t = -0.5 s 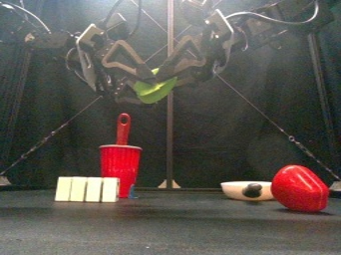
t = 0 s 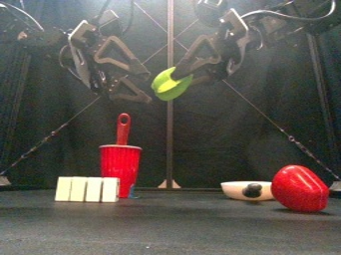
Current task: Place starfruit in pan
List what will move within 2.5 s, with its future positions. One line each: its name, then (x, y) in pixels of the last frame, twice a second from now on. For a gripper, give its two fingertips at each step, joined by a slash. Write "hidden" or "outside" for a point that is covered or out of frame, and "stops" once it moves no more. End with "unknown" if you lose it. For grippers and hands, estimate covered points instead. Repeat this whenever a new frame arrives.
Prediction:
green starfruit: (170, 84) (197, 111) (223, 137) (232, 154) (236, 168) (239, 177)
left gripper: (149, 77)/(151, 100) (134, 70)/(139, 95) (120, 63)/(127, 89) (117, 62)/(124, 88) stops
right gripper: (174, 77)/(181, 84) (197, 104)/(206, 110) (221, 132)/(231, 136) (228, 146)/(241, 151) (231, 157)/(247, 162) (233, 165)/(250, 169)

